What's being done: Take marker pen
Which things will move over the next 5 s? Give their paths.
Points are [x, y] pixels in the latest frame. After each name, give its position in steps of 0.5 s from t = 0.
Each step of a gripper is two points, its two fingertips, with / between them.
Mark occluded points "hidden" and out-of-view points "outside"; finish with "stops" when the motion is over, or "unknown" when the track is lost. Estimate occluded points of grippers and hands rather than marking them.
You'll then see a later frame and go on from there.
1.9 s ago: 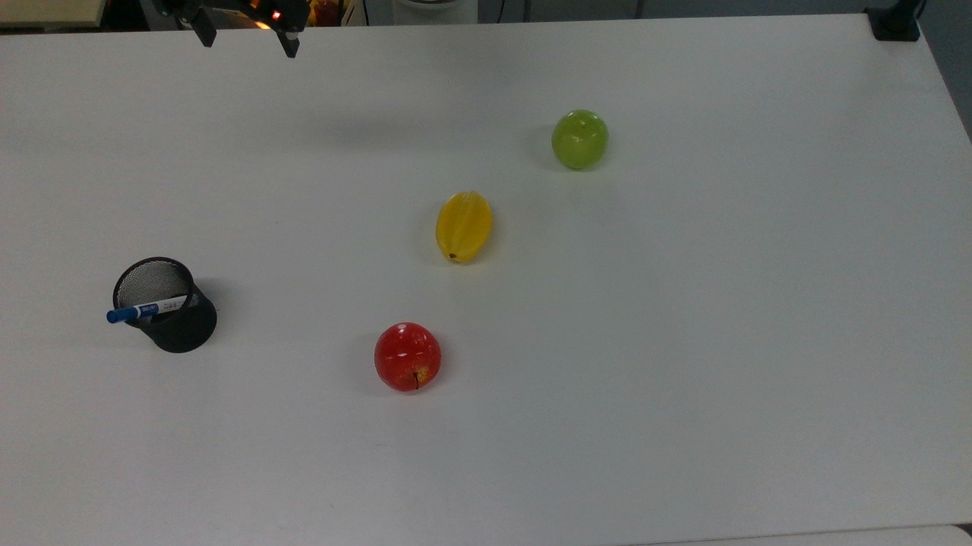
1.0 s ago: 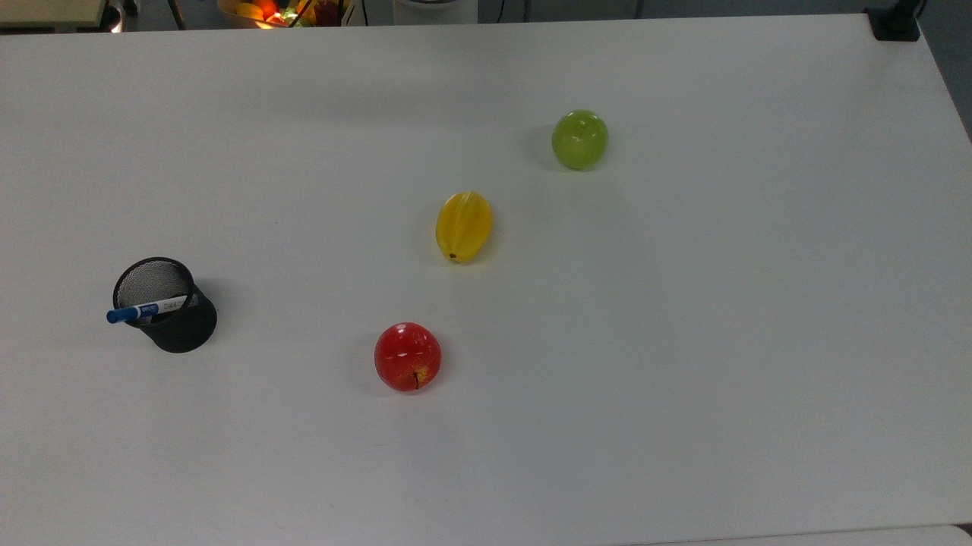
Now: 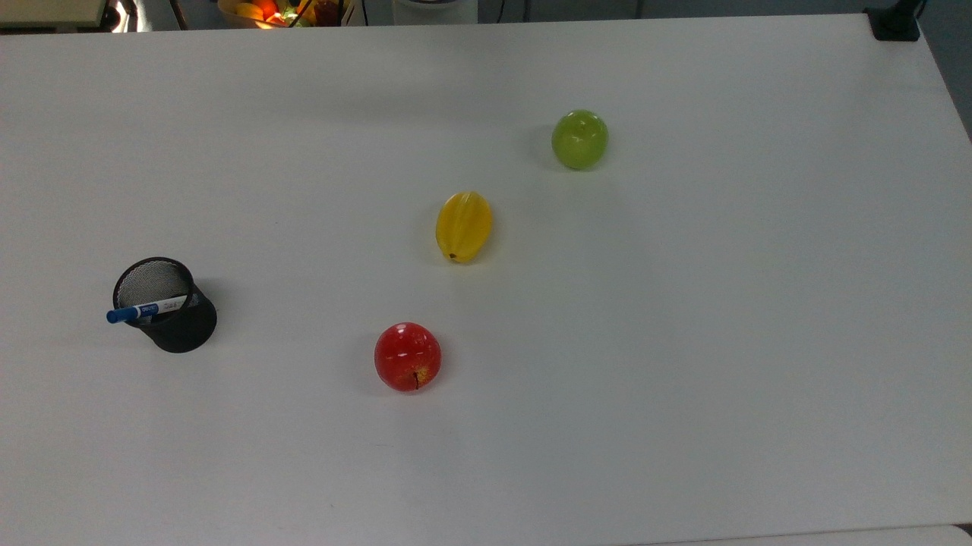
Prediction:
gripper: outside/[295, 2] outside/[296, 1] outside/[297, 0] outside [229, 9]/[303, 12] [185, 48]/[254, 61] [108, 93]/[171, 113] [79, 135]/[139, 160] [69, 175]/[121, 204] [34, 231]/[85, 266] [60, 277]/[114, 311]

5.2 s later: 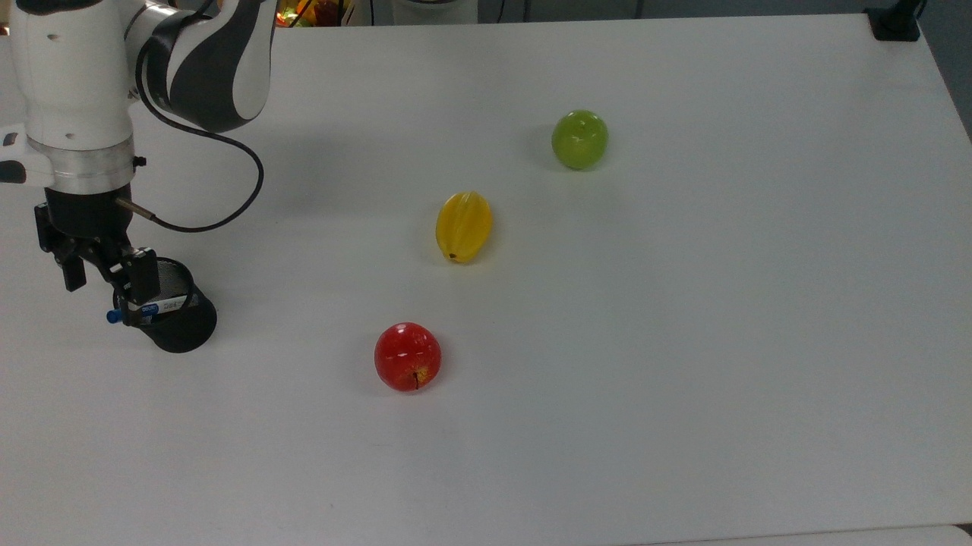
blue and white marker pen: [155, 306] [155, 306] [152, 303] [136, 302] [81, 264] [83, 216] [189, 189] [307, 164] [386, 149] [427, 137] [444, 143]
gripper: [77, 288]/[130, 320] [90, 304]/[120, 323] [98, 311]/[112, 320] [86, 310]/[97, 317] [13, 263]/[24, 271] outside/[7, 207] [137, 191]/[150, 197] [268, 178]/[282, 182] [380, 179]/[394, 181] [419, 179]/[433, 178] [439, 182]/[452, 181]

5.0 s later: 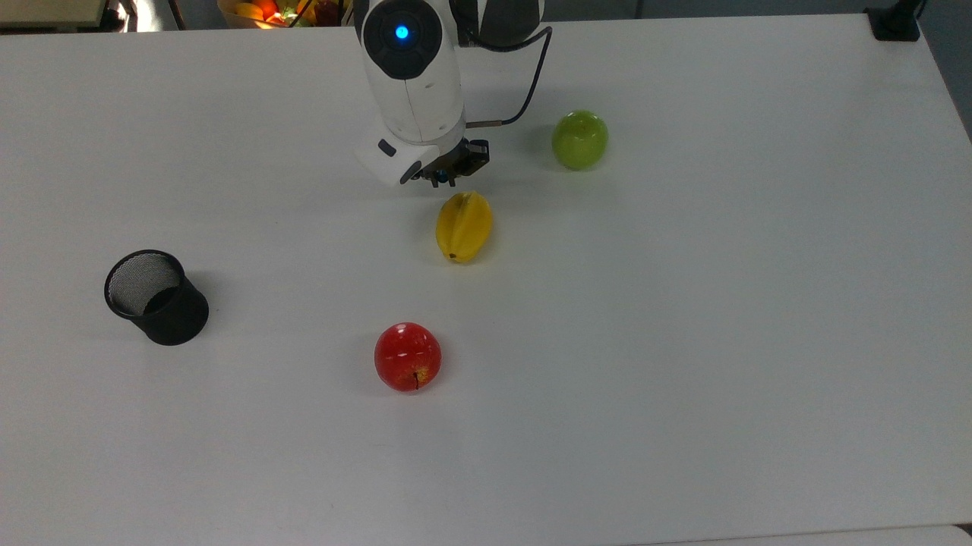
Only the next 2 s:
gripper: [440, 182]/[453, 182] [430, 184]/[464, 182] [390, 167]/[457, 165] [307, 44]/[382, 49] [286, 8]/[361, 15]

